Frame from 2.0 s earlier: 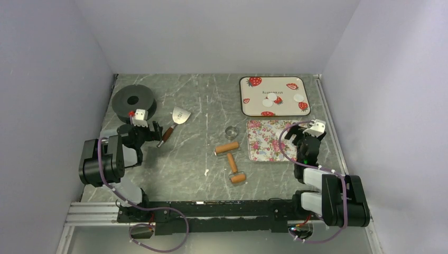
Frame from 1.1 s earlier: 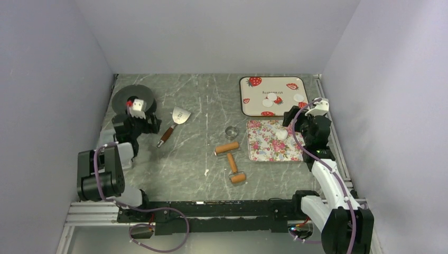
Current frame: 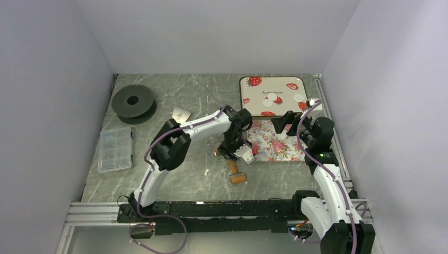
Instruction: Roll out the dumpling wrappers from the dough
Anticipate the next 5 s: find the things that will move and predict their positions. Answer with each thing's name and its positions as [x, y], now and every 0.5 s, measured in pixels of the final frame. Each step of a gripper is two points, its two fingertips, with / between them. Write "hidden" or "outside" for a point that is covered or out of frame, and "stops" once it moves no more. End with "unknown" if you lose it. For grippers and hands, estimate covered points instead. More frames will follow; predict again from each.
wooden double-ended roller: [231, 163] [232, 171] [234, 177] [234, 182] [227, 133] [231, 131] [236, 129] [237, 128] [253, 111] [286, 98] [294, 104]
robot's left gripper: [236, 152]/[227, 160] [236, 158]/[228, 164] [239, 172]/[229, 178] [237, 181]/[235, 183] [229, 137]/[229, 139] [233, 129]/[233, 132] [236, 127]/[236, 130] [236, 127]/[236, 130] [232, 113]/[234, 123] [234, 106]/[237, 118] [257, 146]/[250, 155]
robot's right gripper: [272, 118]/[288, 117] [270, 119]/[285, 118] [270, 120]/[285, 119] [270, 121]/[285, 120] [268, 115]/[280, 118] [245, 118]/[255, 122] [240, 122]/[246, 126] [240, 123]/[243, 125] [250, 112]/[254, 114] [287, 94]/[292, 96] [294, 102]/[300, 104]

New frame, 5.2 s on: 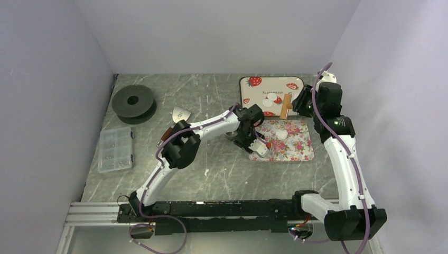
wooden double-ended roller: [298, 107] [292, 111] [270, 125] [262, 125] [259, 117] [258, 115] [258, 118] [257, 119] [244, 133] [232, 147] [230, 152]
floral tray: [280, 140] [272, 140] [247, 141] [228, 143] [222, 142] [222, 142] [222, 142] [223, 145] [223, 149] [223, 153] [223, 153]
white dough lump: [281, 134] [272, 133] [245, 134] [227, 134] [222, 135] [222, 135] [222, 135] [223, 137] hidden hidden hidden
metal ring cutter: [232, 132] [229, 135] [205, 137] [186, 138] [181, 139] stops
robot's left gripper: [250, 143]/[244, 149] [243, 148]/[241, 149] [215, 150]/[214, 151] [194, 153]/[193, 153] [192, 150]/[188, 151] [205, 119]/[204, 125] [203, 120]/[205, 127] [207, 128]/[207, 128] [211, 133]/[211, 133] stops
robot's right gripper: [294, 102]/[300, 104] [290, 105]/[296, 106] [271, 120]/[277, 119] [258, 124]/[264, 120] [256, 119]/[261, 114] [254, 117]/[260, 112] [255, 120]/[260, 116] [253, 120]/[258, 115] [245, 142]/[247, 135] [234, 145]/[233, 139] [229, 152]/[228, 146]

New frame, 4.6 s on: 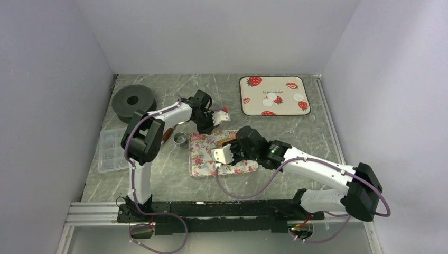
wooden double-ended roller: [230, 149] [230, 153] [230, 155] [229, 156] [228, 156] [226, 153] [225, 158] [225, 161] [226, 163] stops
robot's right gripper: [231, 148]/[230, 142] [229, 153]/[227, 146] [226, 155]/[225, 149] [228, 159]/[227, 153] [230, 163]/[229, 156] [226, 152]/[225, 145] [225, 157]/[224, 150] [227, 163]/[225, 156] stops

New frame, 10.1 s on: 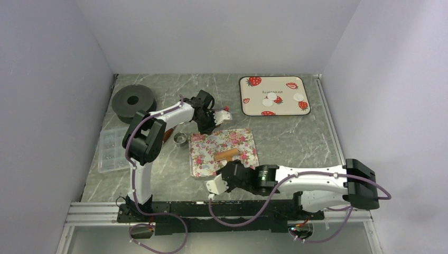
wooden double-ended roller: [230, 166] [230, 165] [230, 161] [232, 160] [238, 170] [240, 172] [237, 170] [234, 170] [229, 157] stops
robot's right gripper: [232, 171]/[229, 164] [234, 175]/[232, 169] [230, 165]/[229, 158] [231, 147]/[231, 139] [246, 173]/[244, 166] [245, 173]/[242, 166] [237, 166]/[235, 160] [239, 171]/[237, 164] [230, 154]/[229, 147] [232, 159]/[230, 153] [234, 163]/[232, 157]

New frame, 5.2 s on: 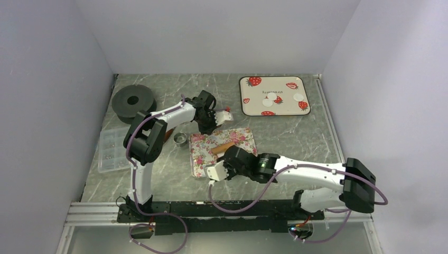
robot's right gripper: [231, 161]/[229, 154] [236, 169]/[234, 163] [239, 169]/[237, 163] [229, 148]/[228, 141] [230, 157]/[228, 151] [230, 159]/[227, 153] [233, 163]/[231, 157] [231, 162]/[229, 156] [229, 159]/[227, 153] [229, 159]/[226, 153] [232, 165]/[230, 159]

